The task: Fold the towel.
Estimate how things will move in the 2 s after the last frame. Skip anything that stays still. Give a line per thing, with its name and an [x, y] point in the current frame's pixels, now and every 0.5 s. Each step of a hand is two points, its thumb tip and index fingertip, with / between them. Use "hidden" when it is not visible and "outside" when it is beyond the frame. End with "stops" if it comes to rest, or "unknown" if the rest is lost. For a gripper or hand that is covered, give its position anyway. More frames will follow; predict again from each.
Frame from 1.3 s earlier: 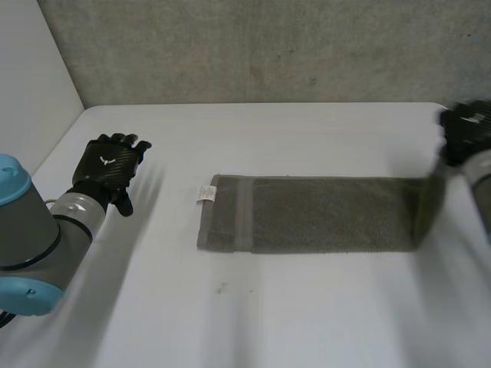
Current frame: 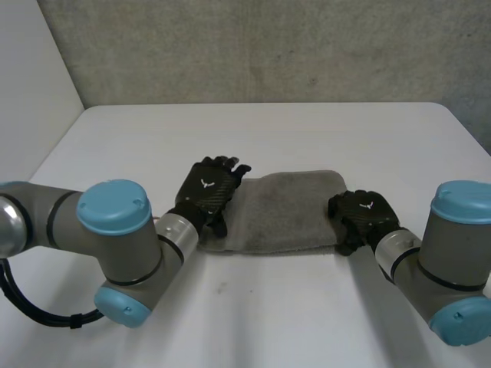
grey towel: [272, 212] [264, 217] [256, 222] stops
left robot hand: [222, 235]/[249, 168] [190, 225]/[211, 155] [159, 215]/[173, 142] [252, 219]/[271, 142] [252, 243]/[266, 180]
right robot hand: [339, 249]/[331, 215] [283, 251]/[259, 206] [228, 253]/[186, 197] [298, 221]/[286, 156] [310, 230]/[300, 172]

